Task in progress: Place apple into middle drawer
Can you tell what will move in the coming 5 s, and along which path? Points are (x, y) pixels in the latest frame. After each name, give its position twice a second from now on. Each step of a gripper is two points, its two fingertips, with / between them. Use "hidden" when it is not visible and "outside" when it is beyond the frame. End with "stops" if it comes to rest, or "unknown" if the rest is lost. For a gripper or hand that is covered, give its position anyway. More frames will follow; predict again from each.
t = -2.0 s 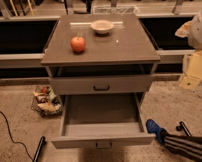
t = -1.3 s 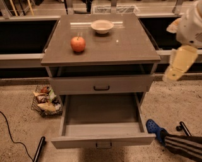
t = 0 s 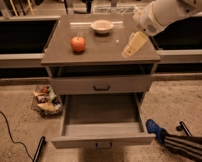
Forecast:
robot gripper with yellow fingers: (124, 55)/(133, 17) (112, 53)/(122, 21) (99, 51)/(110, 25) (89, 50)/(101, 27) (85, 50)/(98, 27) (83, 51)/(95, 28) (77, 52)/(91, 30) (73, 53)/(88, 32) (71, 53)/(83, 35) (70, 51)/(80, 37) (72, 49)/(81, 36)

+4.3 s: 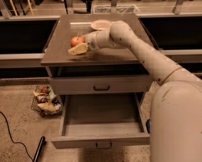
red apple: (78, 44) (80, 43) (81, 41) (82, 42) (79, 49) (76, 56) (72, 69) (69, 81) (73, 90) (78, 104) (80, 109)
robot gripper with yellow fingers: (69, 52)/(79, 38) (72, 50)/(81, 36) (74, 47)/(82, 35) (75, 48)/(82, 36) (72, 56)/(79, 42) (69, 64)/(76, 49) (65, 78)/(72, 61) (62, 89)/(69, 72) (66, 98)/(73, 83) (71, 111)/(78, 97) (73, 116)/(79, 101)

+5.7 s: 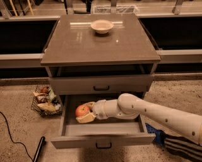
red apple: (83, 112) (87, 114) (90, 114) (92, 113) (92, 113) (92, 113) (92, 113) (92, 114) (92, 114) (93, 114) (92, 119)
robot gripper with yellow fingers: (77, 119)/(83, 106) (81, 120)/(87, 108) (84, 119)/(90, 108) (86, 118)/(92, 108) (87, 118)/(93, 108) (88, 118)/(94, 108) (87, 118)/(94, 108) (88, 118)/(94, 108) (88, 118)/(94, 108) (89, 119)/(97, 107) (90, 123)/(102, 105)

